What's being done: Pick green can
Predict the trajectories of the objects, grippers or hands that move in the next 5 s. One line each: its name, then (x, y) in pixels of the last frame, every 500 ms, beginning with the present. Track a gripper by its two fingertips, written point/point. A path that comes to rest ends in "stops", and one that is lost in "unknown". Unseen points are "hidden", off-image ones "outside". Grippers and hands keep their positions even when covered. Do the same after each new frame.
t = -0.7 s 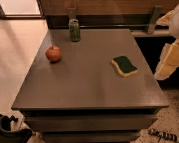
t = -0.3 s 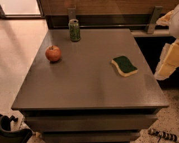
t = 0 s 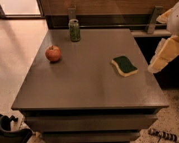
robot gripper: (150, 70)/(157, 19) (134, 53)/(151, 14) (117, 42)/(140, 9) (101, 34)/(128, 6) (94, 30)/(122, 5) (91, 27)/(120, 6) (81, 23)/(108, 5) (75, 22)/(100, 7) (70, 24)/(94, 12) (66, 28)/(88, 17) (64, 30)/(84, 20)

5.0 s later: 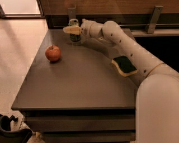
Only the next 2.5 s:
green can: (74, 30) (74, 31) (74, 31) (73, 31) (72, 28) (71, 25)
robot gripper: (64, 30)/(84, 20) (66, 28)/(80, 21) (67, 27)/(76, 22) (66, 27)/(75, 22) (65, 24)/(74, 19) (63, 21)/(72, 15)

